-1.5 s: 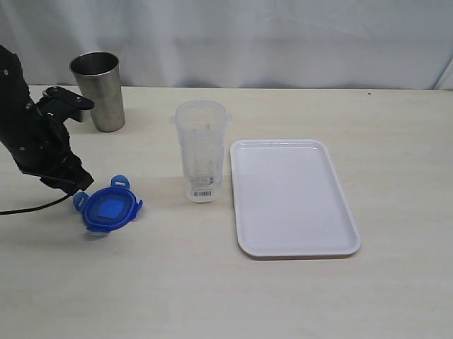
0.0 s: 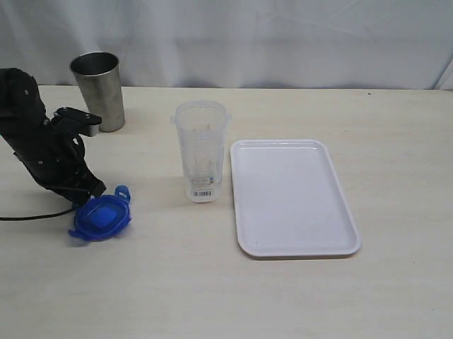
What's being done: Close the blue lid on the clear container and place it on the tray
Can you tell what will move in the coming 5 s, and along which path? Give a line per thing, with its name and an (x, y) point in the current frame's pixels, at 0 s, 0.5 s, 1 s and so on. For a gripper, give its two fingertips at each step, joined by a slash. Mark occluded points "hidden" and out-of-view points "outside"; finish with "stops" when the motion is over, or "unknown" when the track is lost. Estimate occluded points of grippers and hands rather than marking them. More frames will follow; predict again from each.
blue lid: (101, 217) (93, 187) (85, 157) (108, 129) (152, 101) (196, 73) (206, 65) (194, 68) (194, 69) (207, 71) (211, 73)
robot's left gripper: (82, 197)/(88, 200) (81, 196)/(82, 197) (66, 145)/(67, 146) (103, 74)/(104, 75) (155, 5)/(156, 7) (189, 35)/(189, 37) (173, 18)/(173, 20) (174, 56)/(174, 58) (174, 52)/(175, 54) (190, 55)/(190, 57) (193, 56)/(193, 58)

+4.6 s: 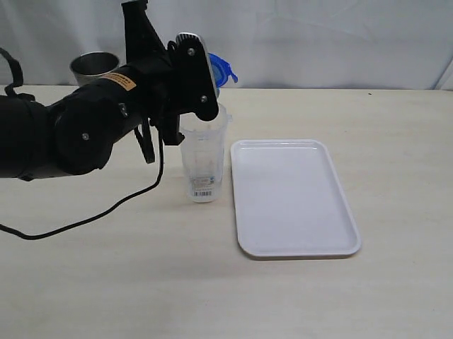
blue lid: (210, 72) (212, 73) (208, 75) (205, 76) (216, 76) (212, 80) (210, 94) (209, 104) (211, 106) (210, 105) (204, 105)
robot's left gripper: (191, 55)/(192, 57) (193, 57)/(193, 59) (192, 59)/(193, 61) (186, 61)/(187, 63) (201, 59)/(201, 61) (197, 64)/(197, 66) (200, 87)/(200, 89) (203, 107)/(203, 109) (202, 115)/(202, 117) (201, 120)/(201, 122) (196, 111)/(196, 113)

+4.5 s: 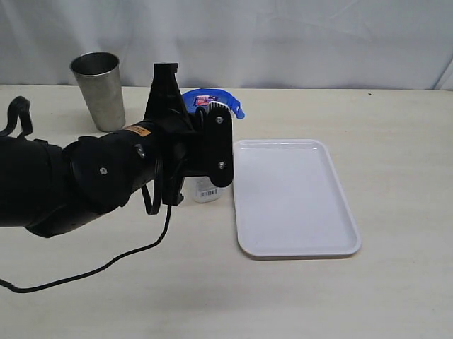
blue lid: (210, 105) (203, 105) (196, 102) (183, 92) (197, 82) (214, 73) (215, 72) (216, 72) (216, 74) (216, 76) (209, 79)
robot's left gripper: (201, 120)/(201, 122) (195, 111)/(195, 113) (185, 98)/(185, 99) (168, 79)/(169, 81) (160, 45)/(161, 47) (196, 56)/(197, 58) (189, 46)/(190, 48) (197, 57)/(198, 59) (195, 56)/(196, 58) (195, 63)/(196, 65) (191, 65)/(192, 67)

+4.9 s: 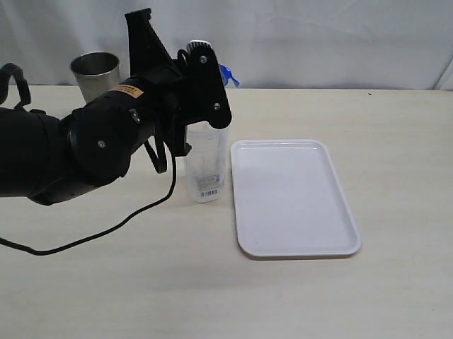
blue lid: (210, 79) (207, 79) (205, 78) (203, 78) (204, 80) (204, 87) (203, 98) (204, 106) (203, 111) stops
robot's left gripper: (191, 65)/(192, 67) (182, 77)/(182, 79) (180, 68)/(180, 70) (186, 64)/(187, 66) (194, 69)/(194, 71) (190, 89)/(190, 91) (193, 97)/(194, 99) (192, 120)/(192, 122) (196, 131)/(196, 133) (191, 126)/(191, 128) (202, 131)/(202, 133)

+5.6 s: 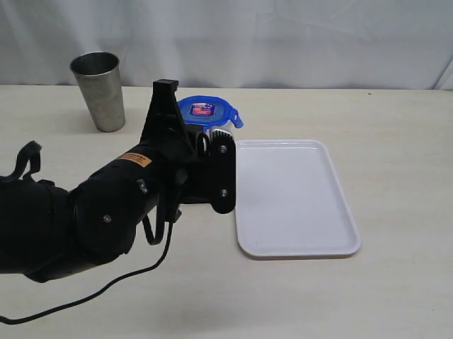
robot's left gripper: (198, 131)/(198, 133) (198, 133)/(198, 135) (198, 134)/(198, 136) (198, 128)/(198, 142) (193, 112)/(195, 151) (166, 123)/(177, 164) (164, 101)/(164, 101) (110, 17)/(110, 17) (116, 62)/(116, 62) (139, 88)/(139, 88) (159, 96)/(159, 96)

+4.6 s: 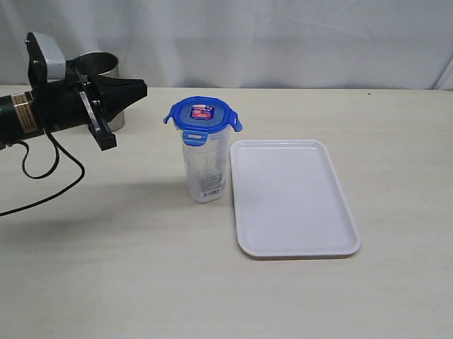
robot's left gripper: (147, 86)/(147, 86) (159, 97)/(159, 97) (160, 100)/(160, 100) (161, 103)/(161, 103) (166, 96)/(166, 96) (165, 95)/(165, 95) (174, 102)/(174, 102) (176, 115)/(176, 115) (165, 109)/(165, 109) (165, 109)/(165, 109) (161, 102)/(161, 102)
robot's right gripper: outside outside outside outside (384, 179)/(388, 179) (275, 186)/(277, 185) (255, 185)/(258, 183) (256, 187)/(258, 185) (256, 159)/(259, 158) (277, 160)/(279, 159) (256, 138)/(257, 137)

